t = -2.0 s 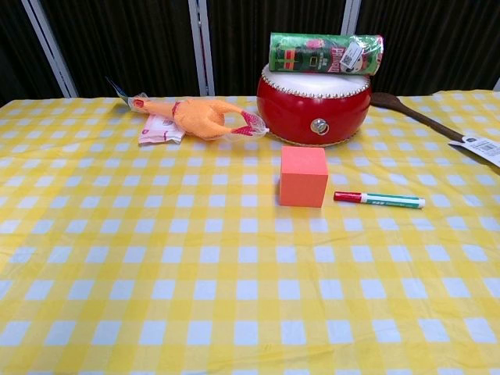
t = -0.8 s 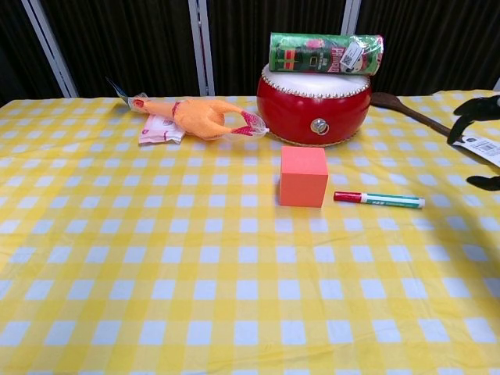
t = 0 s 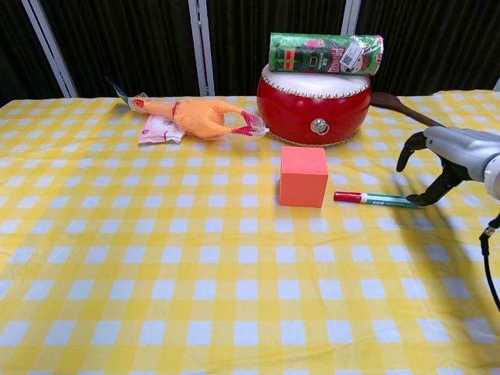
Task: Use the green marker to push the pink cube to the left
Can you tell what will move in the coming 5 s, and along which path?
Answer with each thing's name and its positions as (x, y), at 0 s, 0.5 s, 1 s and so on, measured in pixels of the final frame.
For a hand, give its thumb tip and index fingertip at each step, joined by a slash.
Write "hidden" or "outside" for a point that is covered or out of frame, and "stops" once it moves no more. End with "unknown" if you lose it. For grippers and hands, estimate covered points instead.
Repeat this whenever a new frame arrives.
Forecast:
pink cube: (303, 177) (303, 177) (303, 177) (303, 177) (303, 177) (303, 177) (302, 177) (293, 177) (273, 179) (273, 179) (254, 181)
green marker with red cap: (379, 200) (379, 200) (379, 200) (379, 200) (376, 189) (390, 168) (395, 166) (362, 171) (346, 175) (359, 174) (325, 179)
silver and black robot hand: (408, 198)/(399, 170) (405, 200)/(401, 176) (394, 203)/(391, 179) (393, 207)/(397, 195) (391, 198)/(396, 185) (406, 178)/(411, 165) (411, 175)/(415, 161) (377, 181)/(380, 167) (362, 184)/(366, 170) (375, 183)/(379, 170) (341, 188)/(345, 174)

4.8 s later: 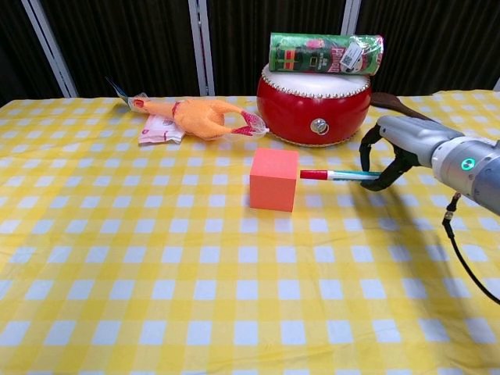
pink cube: (273, 179) (232, 184) (226, 185) (223, 185) (203, 186) (177, 189) (152, 193) stops
green marker with red cap: (346, 175) (301, 185) (307, 190) (311, 195) (279, 191) (245, 190) (226, 196) (293, 178) (384, 162) (411, 181) (414, 193)
silver and black robot hand: (362, 184)/(366, 170) (318, 192)/(322, 179) (324, 198)/(328, 184) (330, 203)/(334, 189) (297, 200)/(302, 186) (263, 200)/(268, 186) (245, 205)/(250, 191) (311, 185)/(315, 171) (404, 169)/(407, 154) (434, 175)/(430, 159) (441, 179)/(424, 141)

